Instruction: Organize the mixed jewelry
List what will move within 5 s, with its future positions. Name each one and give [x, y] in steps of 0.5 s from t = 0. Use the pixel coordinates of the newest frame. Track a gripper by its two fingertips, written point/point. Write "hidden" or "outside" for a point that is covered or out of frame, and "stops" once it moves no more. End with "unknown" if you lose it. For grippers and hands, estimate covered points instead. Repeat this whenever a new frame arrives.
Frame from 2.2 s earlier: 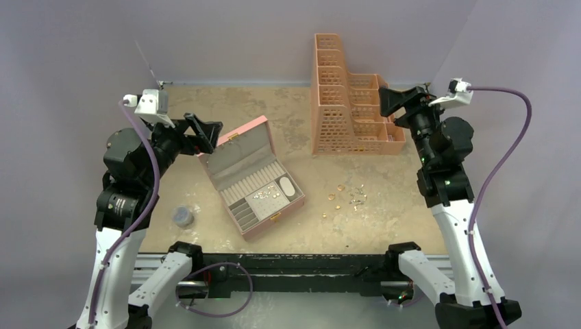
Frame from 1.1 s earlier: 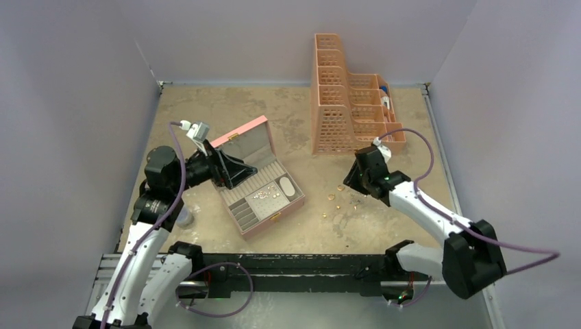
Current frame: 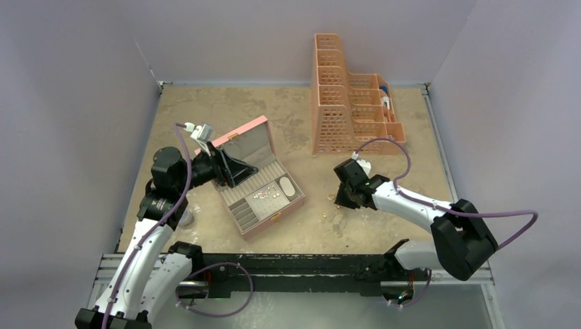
small gold ring: [338, 207] [338, 207] [331, 202] [316, 192] [305, 182] [301, 175] stops
robot's left gripper: [247, 163]/[257, 168] [247, 163]/[256, 168] [247, 164]/[258, 168] [258, 181]/[267, 178] [282, 188]/[288, 178] [294, 188]/[299, 173] [299, 181]/[300, 169] [301, 182]/[301, 173] stops
robot's right gripper: [337, 202]/[341, 203] [341, 203]/[341, 203] [336, 198]/[336, 198] [315, 188]/[315, 188] [305, 176]/[305, 176] stops

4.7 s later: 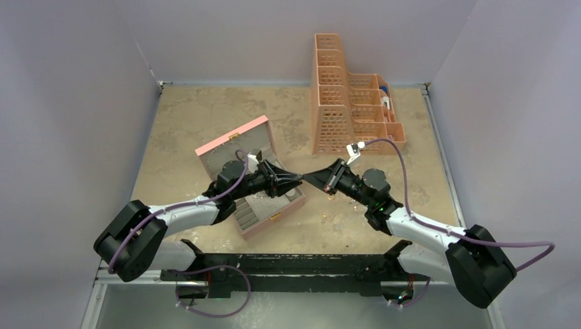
small gold ring: [301, 177] [302, 178] [296, 190] [283, 193] [269, 197] [263, 202] [261, 205] stops
robot's left gripper: [301, 180]/[302, 177] [301, 180]/[302, 177] [294, 192]/[295, 190] [278, 190]/[281, 189] [265, 196]/[269, 196] [260, 200]/[263, 200] [259, 202]/[262, 203] stops
robot's right gripper: [302, 175]/[302, 175] [302, 176]/[302, 176] [314, 167]/[316, 170] [314, 171]/[318, 175] [320, 188]/[324, 192] [316, 205]/[321, 208] [313, 212]/[318, 214] stops

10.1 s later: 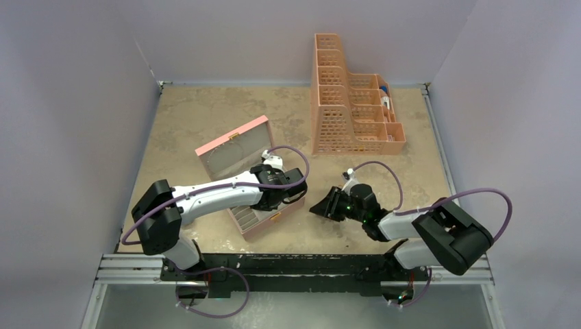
robot's left gripper: [256, 203]/[259, 203] [256, 203]/[259, 203] [257, 204]/[260, 204] [255, 204]/[259, 204] [255, 204]/[259, 204] [256, 204]/[259, 204] [257, 204]/[261, 205] [257, 204]/[263, 205] [248, 196]/[258, 195] [228, 193]/[243, 188] [226, 196]/[238, 192]
robot's right gripper: [310, 209]/[315, 210] [309, 208]/[314, 209] [309, 208]/[314, 209] [309, 208]/[313, 209] [309, 208]/[313, 209] [309, 208]/[313, 209] [309, 208]/[313, 209] [310, 207]/[315, 208] [309, 173]/[316, 174] [260, 194]/[269, 193] [252, 203]/[262, 202]

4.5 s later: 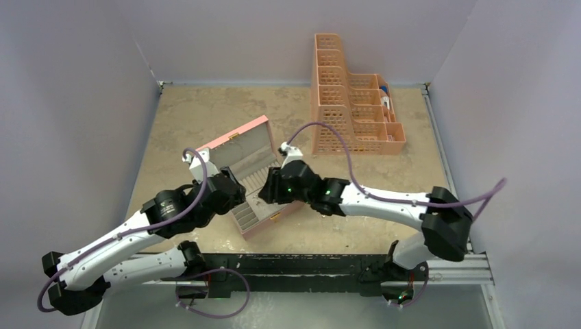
robot's left gripper: [228, 193]/[243, 188] [226, 196]/[238, 192] [225, 197]/[237, 193] [229, 201]/[241, 197] [243, 202]/[255, 198] [247, 196]/[258, 192] [239, 193]/[251, 189] stops
robot's right gripper: [260, 193]/[270, 192] [252, 203]/[262, 202] [256, 200]/[261, 199] [257, 202]/[257, 202] [272, 191]/[272, 191] [256, 189]/[256, 189] [253, 198]/[253, 198] [254, 205]/[254, 205] stops

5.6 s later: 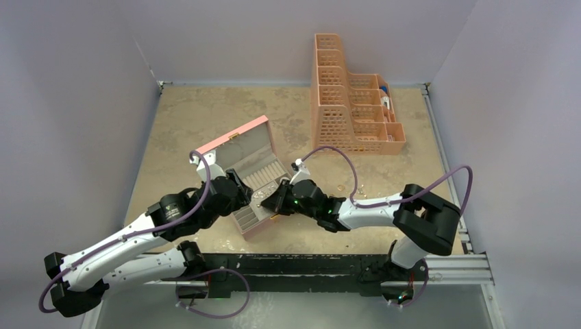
small gold ring: hidden hidden [324, 215] [324, 215] [324, 215] hidden hidden [312, 195] [296, 181] [297, 184] [299, 188]
robot's left gripper: [238, 193]/[250, 190] [238, 194]/[250, 190] [238, 195]/[254, 191] [253, 202]/[270, 200] [260, 205]/[279, 202] [261, 209]/[279, 207] [262, 210]/[278, 207] [271, 206]/[289, 204] [285, 189]/[297, 187] [293, 182]/[298, 181] [296, 191]/[297, 190]
robot's right gripper: [262, 202]/[263, 203] [263, 200]/[265, 200] [302, 177]/[313, 181] [326, 203]/[334, 206] [324, 206]/[328, 207] [324, 211]/[327, 211] [325, 212]/[325, 212] [314, 190]/[314, 190] [297, 177]/[297, 177] [300, 183]/[300, 183] [301, 184]/[301, 184]

